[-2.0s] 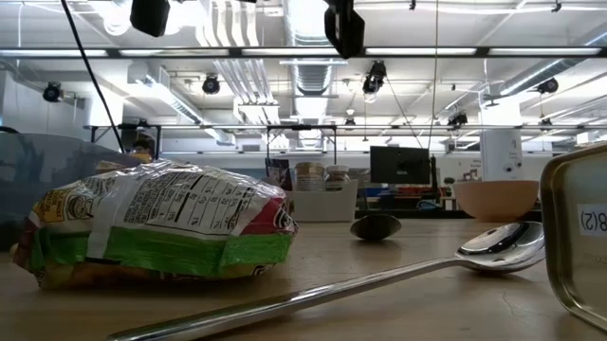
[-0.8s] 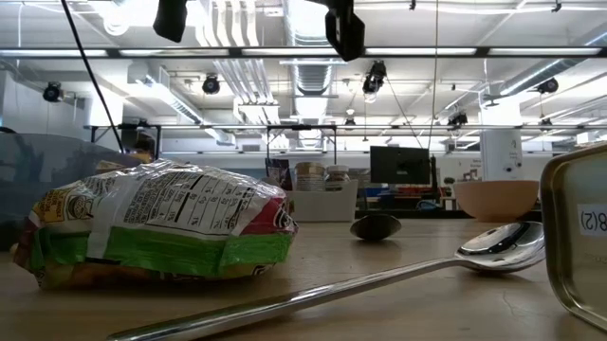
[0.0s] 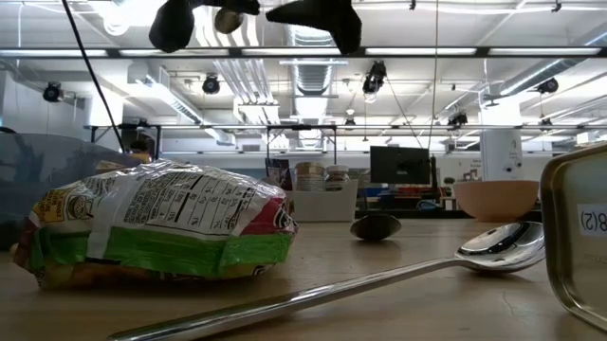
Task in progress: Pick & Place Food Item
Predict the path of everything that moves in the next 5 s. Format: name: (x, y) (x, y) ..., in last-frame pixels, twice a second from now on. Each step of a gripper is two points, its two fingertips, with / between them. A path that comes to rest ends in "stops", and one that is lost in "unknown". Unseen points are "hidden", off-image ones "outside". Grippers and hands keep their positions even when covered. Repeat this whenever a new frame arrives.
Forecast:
orange-handled spoon: (235, 11) (242, 32) (167, 56) (77, 98) (44, 132) (26, 162) hidden hidden hidden hidden hidden
robot's left gripper: (259, 5)/(259, 5) (270, 21)/(270, 21) (185, 65)/(185, 65) (76, 111)/(76, 111) (5, 170)/(5, 170) (5, 184)/(5, 184) outside outside (0, 219)/outside (12, 219)/outside (79, 156)/(43, 143)
robot's right gripper: outside/(266, 15) outside outside/(344, 19) (340, 63)/(356, 84) (339, 45)/(353, 68) stops

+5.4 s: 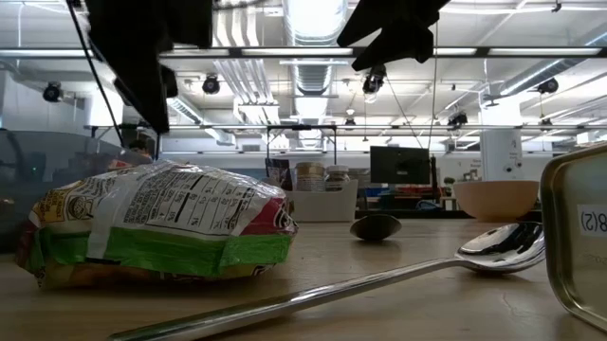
green and white snack bag: (156, 224) (156, 224) (156, 224) (156, 224) (156, 224) (158, 224) (161, 225) (178, 217) (205, 194) (223, 197) (230, 217)
robot's left gripper: (168, 134)/(164, 119) (170, 195)/(173, 190) (183, 179)/(174, 166) (193, 185)/(178, 167) (199, 210)/(185, 194) (187, 213)/(170, 193) (179, 208)/(172, 200) (176, 197)/(176, 197) (195, 118)/(195, 118) (209, 58)/(209, 58) (213, 77)/(213, 76)

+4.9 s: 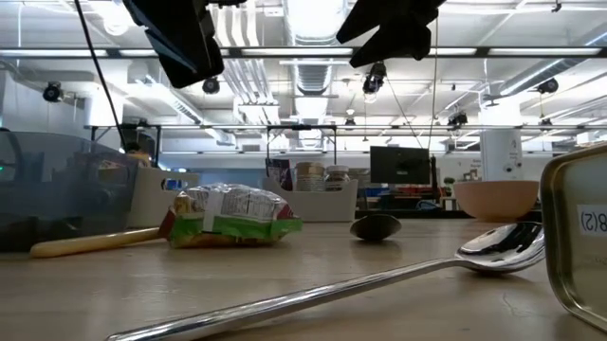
green and white snack bag: (230, 217) (230, 217) (230, 217) (230, 217) (239, 215) (242, 212) (248, 207) (248, 170) (224, 127) (176, 114) (155, 134)
robot's left gripper: (204, 68)/(204, 68) (241, 118)/(237, 104) (218, 188)/(226, 170) (204, 210)/(201, 194) (190, 215)/(182, 193) (189, 216)/(189, 216) (201, 191)/(201, 191) (219, 125)/(219, 125) (197, 91)/(197, 91) (150, 83)/(150, 83) (132, 98)/(132, 98)

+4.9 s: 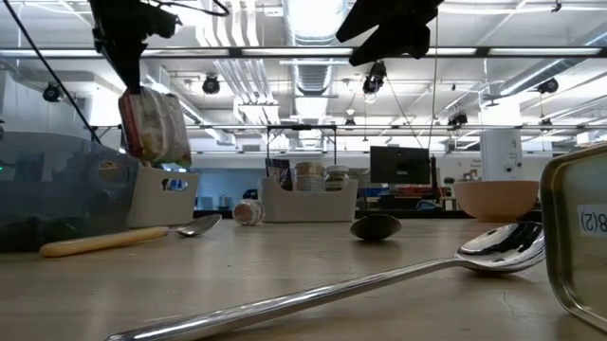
green and white snack bag: (156, 129) (152, 153) (145, 180) (145, 189) (146, 190) (146, 189) (146, 189) (146, 189) (146, 189) hidden hidden
robot's left gripper: (135, 94)/(135, 94) (132, 122)/(132, 122) (123, 156)/(123, 156) (117, 170)/(117, 170) (120, 170)/(120, 170) (138, 150)/(143, 148) (156, 127)/(163, 118) (162, 150)/(169, 143) (173, 160)/(178, 152) (146, 205)/(153, 204) (148, 220)/(156, 221)

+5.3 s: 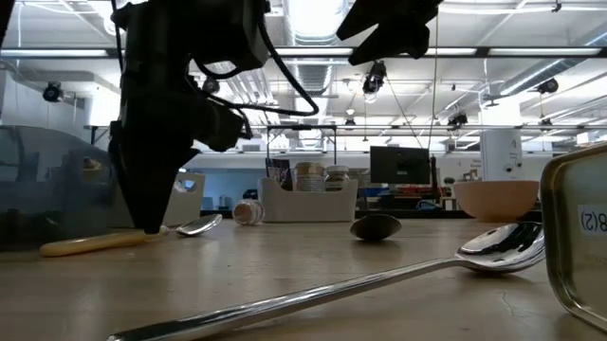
wooden-handled spoon: (131, 237) (128, 237) (126, 237) (145, 234) (180, 226) (192, 231) (193, 233) (186, 232) stops
translucent blue bin: (55, 187) (51, 167) (48, 158) (55, 161) (69, 166) (77, 176) (79, 180) (74, 183) stops
robot's left gripper: (141, 234)/(148, 235) (148, 236)/(152, 235) (146, 241)/(150, 240) (158, 240)/(160, 240) (187, 227)/(187, 227) (201, 220)/(201, 220) (209, 213)/(212, 213) (191, 192)/(195, 191) (230, 164)/(236, 160) (238, 191)/(242, 191) (230, 226)/(232, 230)

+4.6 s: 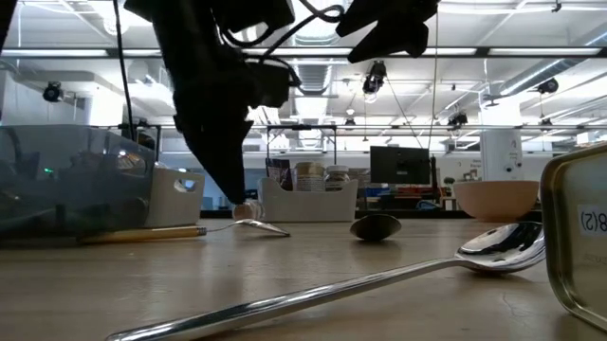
wooden-handled spoon: (184, 232) (185, 232) (187, 232) (194, 232) (220, 226) (240, 209) (239, 148) (239, 88) (247, 16) hidden hidden
robot's left gripper: (239, 198)/(242, 200) (228, 228)/(230, 232) (225, 239)/(226, 241) (234, 238)/(235, 239) (262, 231)/(262, 232) (282, 203)/(282, 203) (273, 136)/(273, 136) (262, 73)/(262, 73) outside outside outside
robot's right gripper: (338, 35)/(348, 60) (337, 33)/(348, 59) (337, 32)/(348, 58) (338, 32)/(348, 59) (338, 32)/(348, 59) (338, 32)/(348, 59) (338, 26)/(348, 54) outside/(327, 32) outside/(294, 31) outside outside

